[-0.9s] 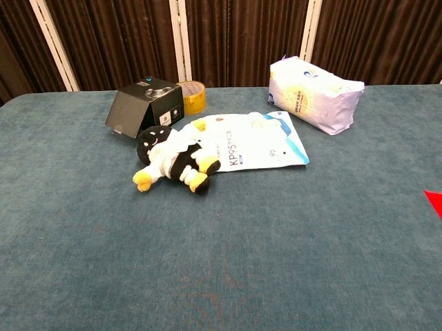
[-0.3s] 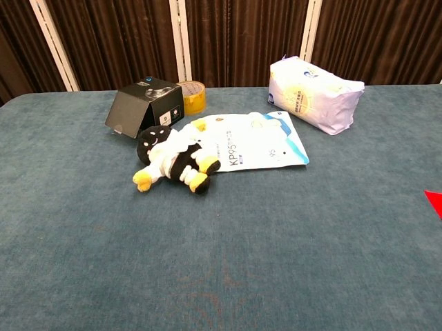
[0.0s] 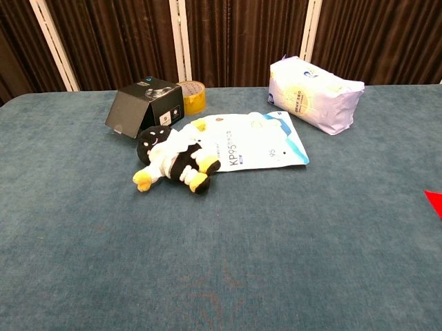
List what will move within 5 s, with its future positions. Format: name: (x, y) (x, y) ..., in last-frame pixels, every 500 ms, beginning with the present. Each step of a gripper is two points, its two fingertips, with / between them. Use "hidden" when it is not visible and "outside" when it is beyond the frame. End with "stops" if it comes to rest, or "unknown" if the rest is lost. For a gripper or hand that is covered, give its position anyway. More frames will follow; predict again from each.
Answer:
right gripper: outside outside outside outside outside outside outside (441, 220)/(441, 168) (441, 220)/(438, 171) (441, 219)/(435, 175) (440, 217)/(433, 175)

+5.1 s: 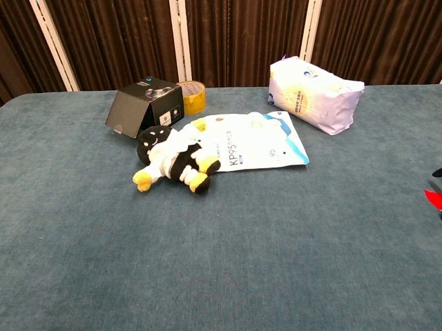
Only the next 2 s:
red paper sheet: (436, 199) (436, 197) (436, 190) (438, 179) (436, 123)

